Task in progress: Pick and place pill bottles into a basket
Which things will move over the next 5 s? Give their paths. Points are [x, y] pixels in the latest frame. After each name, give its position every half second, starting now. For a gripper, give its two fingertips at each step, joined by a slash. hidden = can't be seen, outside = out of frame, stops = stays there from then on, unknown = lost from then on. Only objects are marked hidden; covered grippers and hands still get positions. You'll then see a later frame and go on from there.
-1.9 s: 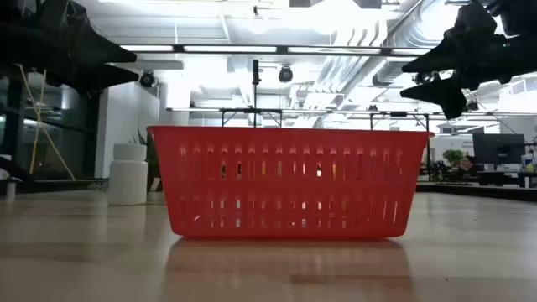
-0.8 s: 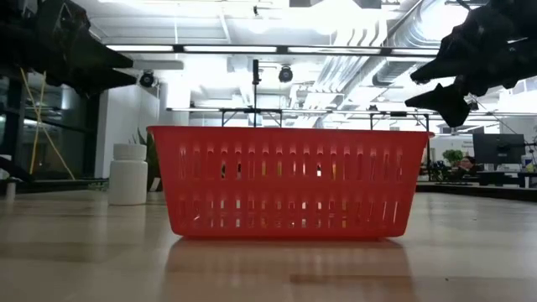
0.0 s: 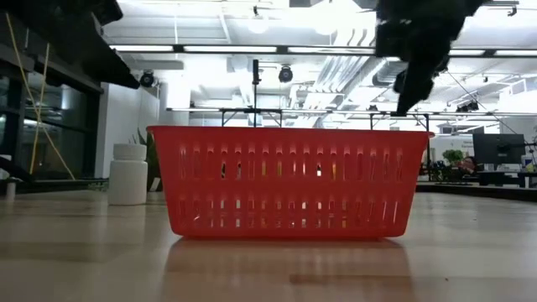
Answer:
amber pill bottle: hidden hidden hidden hidden hidden hidden hidden hidden hidden [347, 148] [346, 128]
robot's right gripper: [399, 100]/[394, 116] [381, 132]/[380, 151] [338, 112]/[343, 135] [330, 111]/[340, 138] [341, 137]/[355, 160] [347, 167]/[364, 182] [338, 167]/[359, 182] [339, 174]/[360, 188] [346, 177]/[362, 188] [346, 165]/[361, 176] [328, 115]/[343, 131]

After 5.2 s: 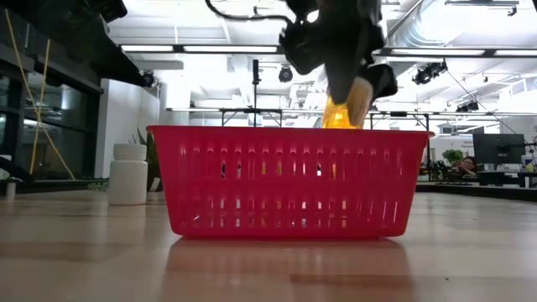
amber pill bottle: [346, 114] [351, 87] [340, 109] [339, 159] [340, 169] [338, 177] stops
robot's left gripper: [148, 85]/[141, 72] [152, 80]/[147, 68] [152, 80]/[146, 68] [154, 78]/[149, 65] [154, 78]/[149, 65] [154, 78]/[149, 65] [154, 78]/[149, 65] [155, 76]/[151, 62] [156, 74]/[153, 58] stops
robot's right gripper: [336, 106]/[351, 125] [338, 74]/[357, 106] [325, 88]/[346, 117] [328, 135]/[351, 158] [328, 141]/[350, 163] [323, 126]/[349, 158] [324, 123]/[351, 154] [325, 89]/[347, 120] [307, 116]/[323, 135] [300, 115]/[312, 136] [279, 121]/[288, 134]

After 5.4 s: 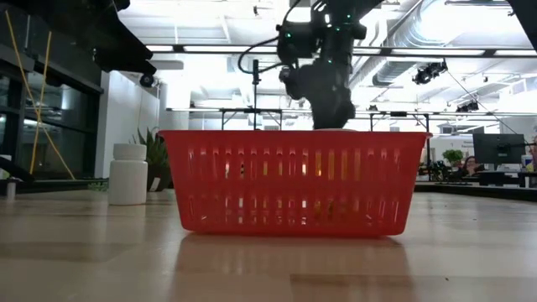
amber pill bottle: hidden hidden hidden hidden hidden hidden [308, 129] [293, 87] [283, 96] [272, 131] [273, 165]
robot's left gripper: [157, 73]/[155, 55] [156, 73]/[155, 55] [156, 73]/[155, 55] [156, 73]/[155, 55] [156, 74]/[155, 55] [157, 73]/[156, 57] [157, 73]/[157, 58] [158, 71]/[158, 60] [165, 58]/[167, 47] [167, 54]/[169, 39] [170, 46]/[171, 29]
robot's right gripper: [316, 142]/[325, 148] [326, 150]/[335, 154] [325, 166]/[335, 169] [328, 174]/[338, 177] [329, 174]/[337, 176] [330, 170]/[337, 173] [302, 116]/[311, 124] [287, 69]/[301, 85] [263, 77]/[283, 100] [257, 114]/[277, 132] [263, 130]/[283, 145]

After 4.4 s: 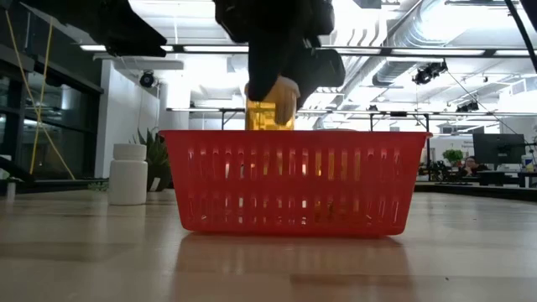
amber pill bottle: [271, 123] [273, 160] [272, 178] stops
robot's left gripper: [167, 54]/[169, 41] [170, 46]/[171, 29] stops
robot's right gripper: [255, 103]/[276, 124] [258, 128]/[280, 144] [266, 133]/[283, 145] [266, 119]/[287, 137] [263, 125]/[283, 139] [260, 130]/[280, 143] [265, 133]/[289, 145] [263, 160]/[293, 169] [248, 167]/[281, 178] [255, 182]/[282, 188] [265, 182]/[281, 186]

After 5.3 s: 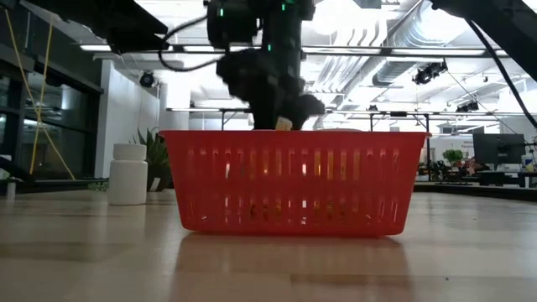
amber pill bottle: [272, 147] [263, 73] [270, 41] [271, 65] [264, 113] [258, 161] [257, 170] stops
robot's left gripper: [170, 47]/[169, 28] [170, 47]/[170, 31] [170, 47]/[171, 32] [169, 48]/[172, 32] [170, 47]/[171, 29] [170, 46]/[170, 27] [171, 46]/[169, 25] [171, 45]/[169, 23] [173, 39]/[174, 12] stops
robot's right gripper: [263, 148]/[282, 154] [241, 52]/[262, 73] [253, 22]/[274, 53] [284, 70]/[307, 97] [270, 140]/[302, 160] [225, 71]/[272, 110] [243, 58]/[275, 81] [254, 103]/[274, 110] [269, 134]/[282, 143] [254, 140]/[270, 148] [247, 149]/[265, 157]

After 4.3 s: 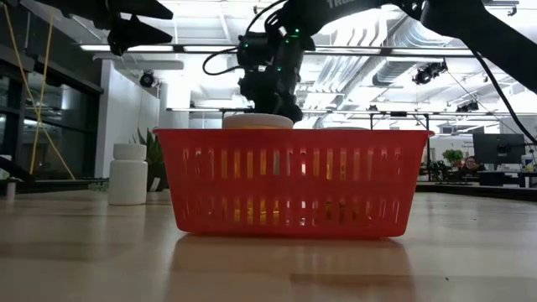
robot's right gripper: [258, 137]/[272, 146] [252, 150]/[269, 158] [249, 150]/[267, 157] [249, 166]/[267, 173] [249, 168]/[267, 175] [248, 172]/[267, 180] [251, 174]/[268, 180] [253, 175]/[263, 179] [248, 170]/[259, 173] [255, 140]/[267, 144] [270, 103]/[287, 111]

